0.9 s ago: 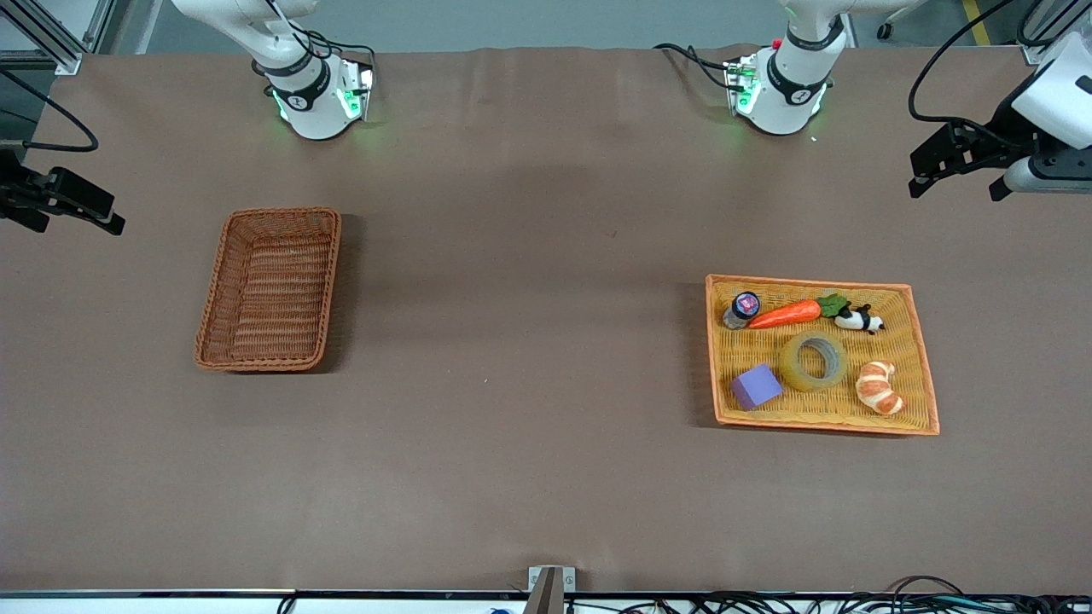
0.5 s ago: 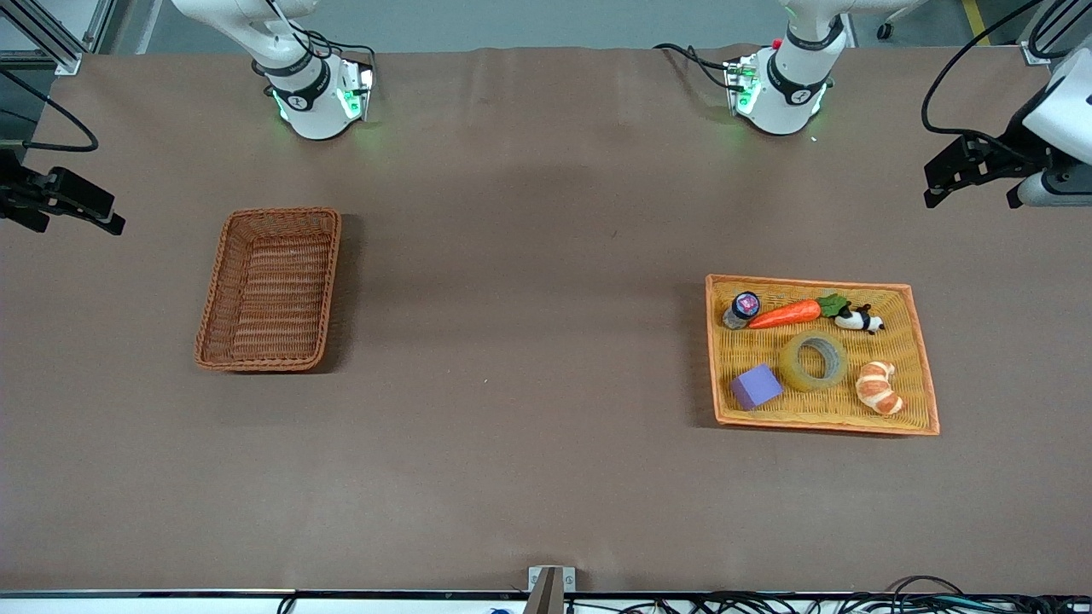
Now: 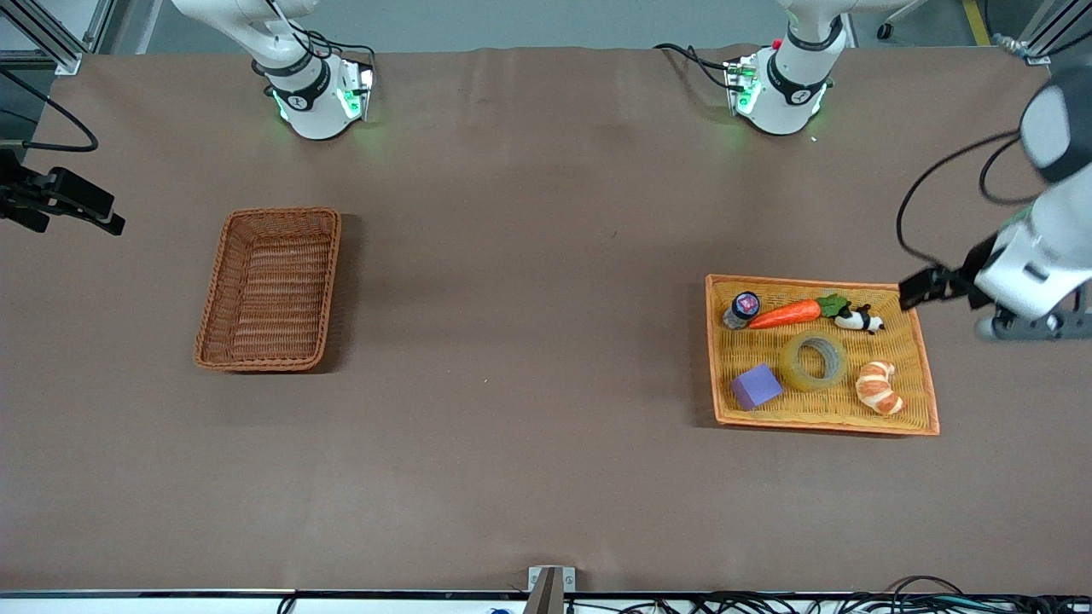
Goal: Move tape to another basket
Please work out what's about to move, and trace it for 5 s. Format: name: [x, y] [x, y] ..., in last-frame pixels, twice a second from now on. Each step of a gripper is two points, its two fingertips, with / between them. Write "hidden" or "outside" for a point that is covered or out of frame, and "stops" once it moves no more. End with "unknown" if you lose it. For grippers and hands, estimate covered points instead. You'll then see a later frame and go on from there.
yellowish roll of tape: [812, 360] [812, 360] [810, 361] [801, 363] [701, 352] [601, 342] [512, 332] [508, 331] stops
robot's left gripper: [904, 306]/[967, 304] [844, 366]/[893, 364] [814, 362]/[850, 361] [827, 364]/[838, 364] [813, 354]/[825, 356] [615, 328]/[626, 328] [525, 327]/[535, 327] [520, 340]/[554, 335] [699, 367]/[758, 349] [907, 320]/[979, 313] [931, 262]/[1003, 260]
robot's right gripper: [50, 226]/[120, 229] [50, 226]/[120, 229] [50, 226]/[120, 229] [50, 226]/[120, 229] [50, 226]/[120, 229] [50, 226]/[120, 229] [50, 227]/[120, 229] [108, 243]/[178, 238] [273, 291]/[336, 283] [433, 309]/[485, 305] [463, 337]/[508, 332]

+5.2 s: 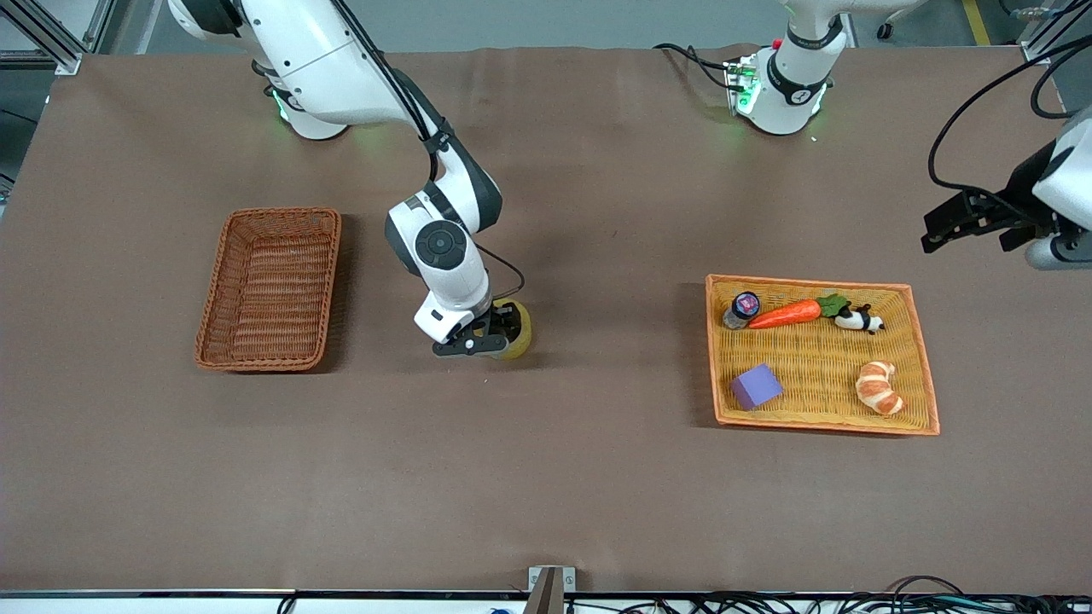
yellowish roll of tape: [502, 327] [502, 329] [425, 320] [337, 310] [274, 298] [267, 284] [275, 280] stops
robot's left gripper: [928, 247]/[999, 246] [920, 236]/[991, 237] [916, 235]/[988, 238] [909, 235]/[981, 238] stops
robot's right gripper: [462, 336]/[506, 331] [469, 334]/[501, 328] [474, 329]/[484, 328] [352, 316]/[364, 316] [243, 308]/[255, 305] [235, 293]/[245, 290] [246, 290]/[257, 288] [216, 288]/[257, 278] [133, 262]/[196, 261] [44, 222]/[121, 226] [44, 227]/[113, 230]

